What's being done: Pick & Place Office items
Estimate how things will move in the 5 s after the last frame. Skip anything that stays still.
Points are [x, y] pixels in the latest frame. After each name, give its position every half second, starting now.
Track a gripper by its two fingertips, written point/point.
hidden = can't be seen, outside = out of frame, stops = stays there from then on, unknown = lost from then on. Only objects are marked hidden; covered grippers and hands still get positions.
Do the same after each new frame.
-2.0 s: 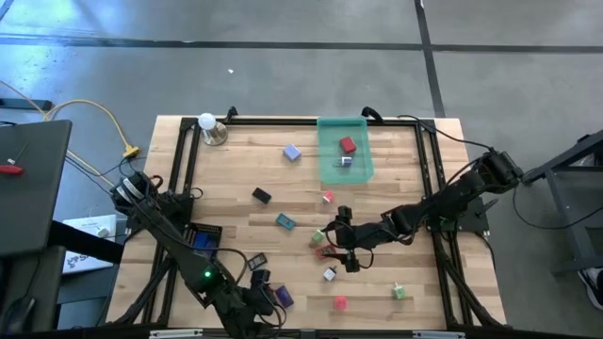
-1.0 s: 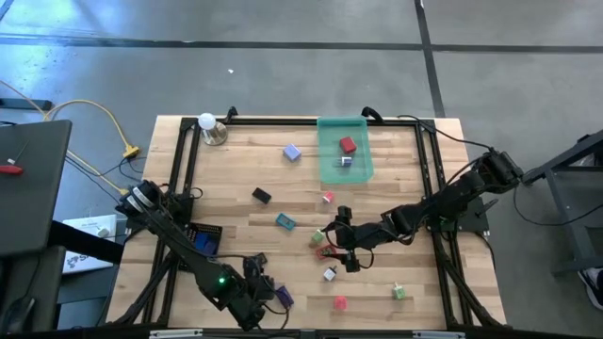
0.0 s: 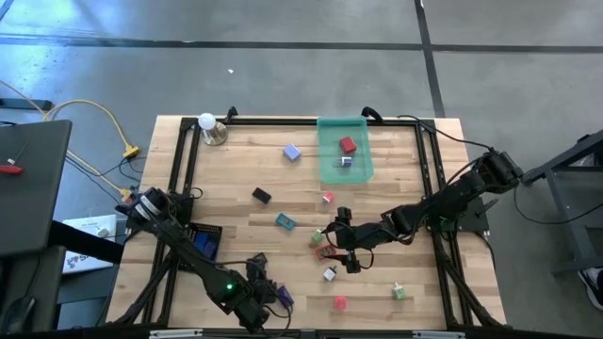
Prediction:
pink cube charger: hidden hidden [278, 289] [291, 274] [314, 248] [318, 247] [321, 247] [323, 246] [328, 237] [345, 193] [340, 166]
robot's left gripper: [268, 283]/[266, 301] [269, 286]/[267, 299] [270, 288]/[269, 299] [296, 262]/[299, 273] [313, 243]/[316, 254] [321, 241]/[324, 251] [322, 240]/[325, 251] [322, 241]/[325, 252] [321, 242]/[325, 262] [316, 257]/[319, 278] [316, 256]/[319, 277]
robot's right gripper: [324, 256]/[321, 234] [324, 256]/[321, 234] [327, 263]/[322, 242] [323, 265]/[318, 243] [319, 256]/[317, 234] [319, 257]/[316, 234] [320, 256]/[317, 238] [319, 253]/[318, 244] [329, 238]/[331, 230] [343, 199]/[347, 193] [341, 169]/[346, 165]

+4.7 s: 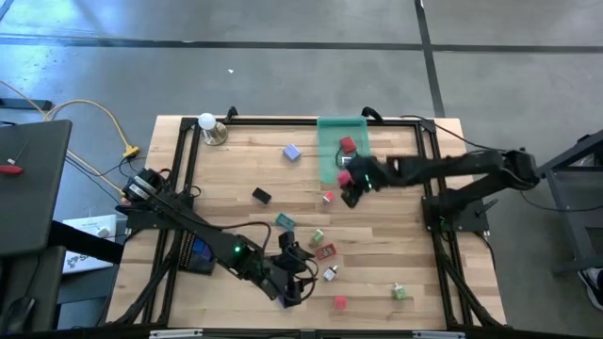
pink cube charger: [344, 177] [338, 158] [334, 151] stops
robot's left gripper: [316, 257]/[319, 278] [315, 256]/[318, 277] [310, 261]/[312, 282] [308, 262]/[310, 284] [305, 263]/[307, 284] [302, 268]/[303, 290] [302, 268]/[303, 290] [302, 269]/[303, 291] [307, 258]/[308, 280] [307, 259]/[308, 280] [305, 263]/[306, 285]
robot's right gripper: [340, 184]/[345, 179] [336, 163]/[341, 160] [332, 162]/[340, 156] [331, 160]/[342, 152] [345, 193]/[354, 182] [359, 241]/[361, 224] [347, 244]/[346, 226] [342, 252]/[337, 234] [336, 253]/[331, 237] [334, 255]/[329, 239] [332, 254]/[327, 242]

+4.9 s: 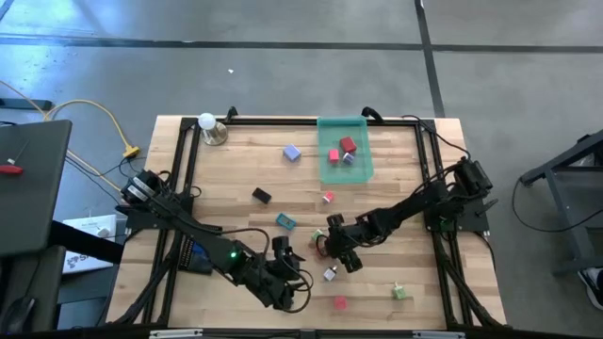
red pencil sharpener: [325, 251] [325, 251] [326, 255] [320, 259] [318, 271] [318, 280] stops
robot's left gripper: [306, 261]/[307, 283] [303, 269]/[303, 291] [303, 269]/[303, 291] [303, 268]/[303, 289] [305, 266]/[304, 287] [306, 261]/[306, 287] [318, 260]/[318, 288] [321, 270]/[319, 300] [322, 269]/[322, 298] [324, 273]/[323, 292] [322, 277]/[322, 290]
robot's right gripper: [332, 254]/[327, 241] [331, 253]/[328, 245] [331, 259]/[329, 251] [325, 262]/[323, 252] [324, 274]/[321, 265] [323, 285]/[320, 275] stops

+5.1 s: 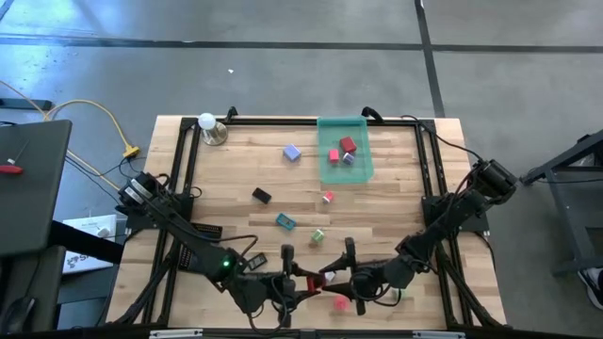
red pencil sharpener: [316, 282] [302, 279] [268, 259] [218, 250] hidden hidden hidden hidden hidden hidden hidden
robot's left gripper: [321, 278]/[321, 291] [317, 281]/[317, 294] [278, 252]/[282, 263] [216, 239]/[224, 246] [195, 238]/[203, 244] [201, 245]/[210, 250] [200, 253]/[209, 256] stops
robot's right gripper: [322, 287]/[319, 272] [322, 286]/[320, 262] [322, 285]/[319, 259] [322, 286]/[319, 260] [322, 286]/[319, 260] [322, 287]/[319, 261] stops

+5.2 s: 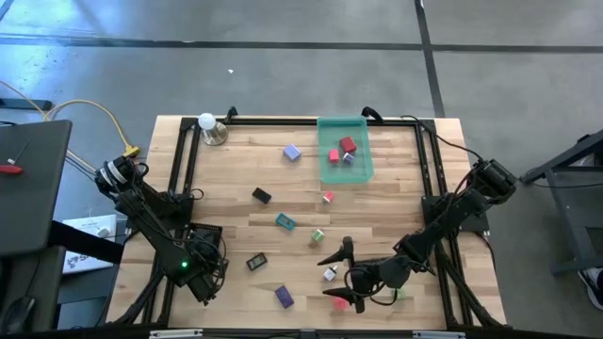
robot's left gripper: [198, 255]/[211, 260] [195, 249]/[209, 254] [235, 230]/[244, 239] [267, 234]/[273, 249] [287, 237]/[291, 256] [292, 237]/[296, 260] [310, 230]/[316, 251] [313, 227]/[320, 247] [314, 226]/[322, 245] stops
robot's right gripper: [323, 292]/[318, 266] [323, 291]/[318, 265] [323, 291]/[318, 265] [324, 291]/[319, 265] [321, 278]/[320, 253] [327, 263]/[332, 239] [338, 278]/[341, 253] stops

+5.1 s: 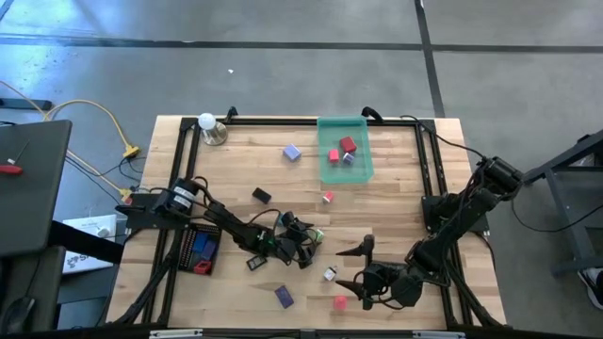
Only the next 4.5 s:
green cube charger: [318, 236] [318, 235] [317, 236] [316, 237] [310, 242] [302, 258] [300, 264] [304, 265] [311, 263] [313, 262]
robot's left gripper: [314, 225]/[321, 242] [316, 234]/[319, 240] [317, 236]/[319, 243] [315, 236]/[318, 243] [309, 240]/[312, 248] [302, 255]/[303, 265] [299, 261]/[300, 272] [305, 263]/[305, 273] [311, 262]/[312, 272] [313, 259]/[314, 268]
robot's right gripper: [336, 281]/[336, 255] [336, 282]/[336, 256] [341, 299]/[336, 273] [353, 321]/[340, 295] [352, 320]/[340, 295] [331, 286]/[328, 260] [323, 282]/[322, 255] [317, 275]/[316, 247] [314, 276]/[311, 248] [314, 278]/[310, 254]

